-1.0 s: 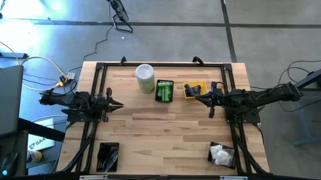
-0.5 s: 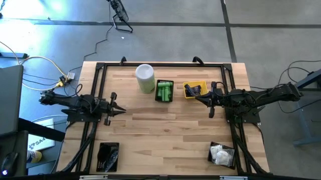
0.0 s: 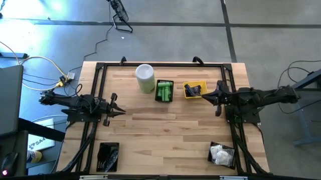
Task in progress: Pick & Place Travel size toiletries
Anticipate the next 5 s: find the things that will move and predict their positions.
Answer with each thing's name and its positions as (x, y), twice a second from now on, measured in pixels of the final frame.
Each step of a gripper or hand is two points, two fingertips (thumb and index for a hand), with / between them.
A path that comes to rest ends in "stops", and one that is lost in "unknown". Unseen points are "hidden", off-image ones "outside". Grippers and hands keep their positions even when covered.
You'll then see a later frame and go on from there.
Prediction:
robot's right gripper: (200, 96)/(200, 96) (207, 94)/(207, 94) (212, 93)/(212, 93) (215, 92)/(215, 92) (209, 96)/(209, 96) (203, 101)/(203, 101) (202, 106)/(202, 106) stops

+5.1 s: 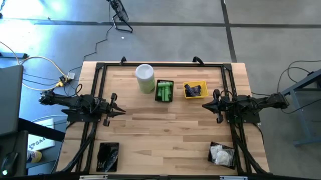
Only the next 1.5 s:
human hand: outside (0, 165)/(3, 159) (0, 163)/(7, 156) (0, 163)/(9, 155)

